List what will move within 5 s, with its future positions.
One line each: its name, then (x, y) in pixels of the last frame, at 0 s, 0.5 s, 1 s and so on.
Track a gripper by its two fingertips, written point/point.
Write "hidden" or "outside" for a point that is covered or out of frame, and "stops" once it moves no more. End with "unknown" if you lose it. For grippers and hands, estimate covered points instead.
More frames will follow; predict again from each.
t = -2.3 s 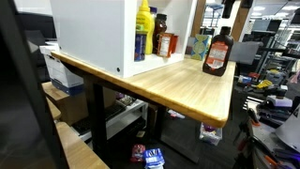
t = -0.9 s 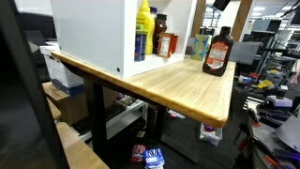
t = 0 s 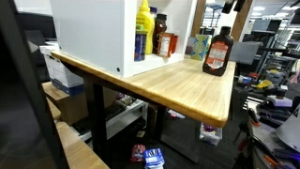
dark brown syrup bottle: (218, 53) (218, 53) (218, 53) (218, 53) (218, 53) (216, 53) (209, 52) (205, 52) stops
gripper: (237, 11)/(225, 13) (232, 17)/(220, 19) (228, 25)/(216, 27) (226, 32)/(215, 33) (224, 36)/(216, 37) (221, 37)/(215, 37) (217, 37)/(208, 36) (215, 37)/(205, 35) (215, 37)/(205, 35) (220, 38)/(209, 36) (231, 41)/(209, 40)

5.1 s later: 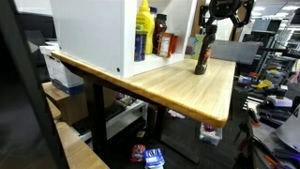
gripper: (231, 41)/(208, 39) (232, 36)/(203, 34) (233, 27)/(203, 24) (235, 16)/(207, 12) (228, 15)/(208, 12) (216, 26)/(205, 24) (209, 29)/(205, 28) (205, 29)/(208, 29) (209, 31)/(204, 29) (216, 32)/(208, 31) (221, 28)/(212, 27)

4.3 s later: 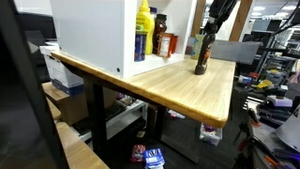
dark brown syrup bottle: (205, 51) (205, 51) (205, 51) (205, 51) (206, 50) (206, 50) (203, 48) (196, 43) (189, 39) (185, 36) (182, 34)
gripper: (214, 32)/(207, 32) (220, 29)/(211, 28) (221, 27)/(212, 25) (220, 28)/(211, 26) (217, 30)/(211, 29) (215, 32)/(212, 31) (212, 31)/(209, 30) (205, 29)/(201, 28) (197, 24)/(193, 23) (193, 19)/(189, 19) (190, 18)/(186, 17)

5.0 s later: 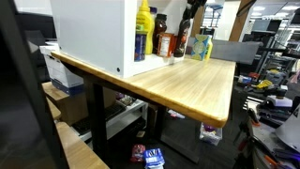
dark brown syrup bottle: (182, 34) (180, 33) (177, 32) (176, 32) (175, 32) (174, 32) (173, 32) (171, 32) (170, 33) stops
orange box with white label: (165, 45) (165, 45) (165, 45) (165, 45) (164, 45) (164, 45) (163, 45) (162, 45) (160, 44) stops
gripper: (190, 18)/(186, 17) (187, 17)/(183, 16) (183, 18)/(179, 16) (183, 17)/(178, 16) (181, 17)/(177, 15) (181, 17)/(176, 15) (180, 17)/(175, 16) (179, 17)/(174, 16) (177, 17)/(171, 15) (178, 16)/(166, 13) (183, 16)/(170, 13)

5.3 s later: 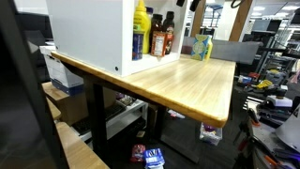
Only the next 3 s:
gripper: (192, 11)/(180, 6) (207, 7)/outside (225, 10)/(226, 6) (237, 13)/(238, 11) stops

